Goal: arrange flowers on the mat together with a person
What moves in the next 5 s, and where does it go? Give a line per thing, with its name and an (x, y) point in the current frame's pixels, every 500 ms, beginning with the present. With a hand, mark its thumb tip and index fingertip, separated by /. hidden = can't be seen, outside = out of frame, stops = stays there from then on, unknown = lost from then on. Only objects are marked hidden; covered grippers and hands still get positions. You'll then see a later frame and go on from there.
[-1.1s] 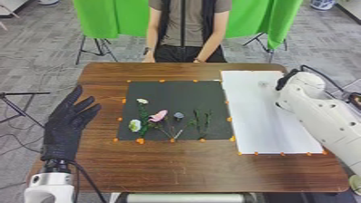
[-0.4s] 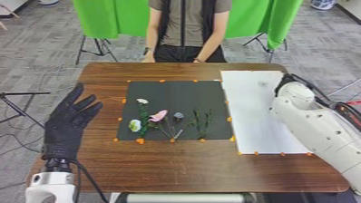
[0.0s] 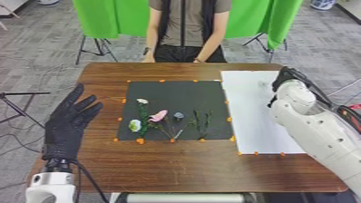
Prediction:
white flower: hidden (248, 91) (205, 103) (205, 107) stops
small pale blue flower: (263, 84) (263, 84) (263, 84) (263, 84) (263, 84) (263, 84) (263, 84) (263, 84) (255, 91) (235, 110) (223, 121)
left robot hand: (66, 108)/(81, 85) (65, 107)/(79, 84) (65, 107)/(80, 83) (68, 107)/(83, 83) (70, 107)/(85, 83) (69, 109)/(85, 86) (67, 113)/(82, 90) stops
right robot hand: (276, 90)/(274, 86) (249, 88)/(244, 84) (205, 100)/(198, 98) (205, 104)/(198, 102) (207, 103)/(196, 101) (230, 82)/(212, 78) (269, 70)/(249, 65) (287, 94)/(266, 88) (290, 99)/(270, 92) stops
human hand on the left: (153, 62)/(148, 65) (153, 62)/(148, 65) (153, 62)/(148, 65) (153, 62)/(148, 65) (153, 62)/(148, 65) (153, 62)/(148, 65) (153, 59)/(148, 63) (185, 59)/(185, 62) (230, 76)/(235, 76) (223, 99)/(229, 99) (219, 113)/(225, 113)

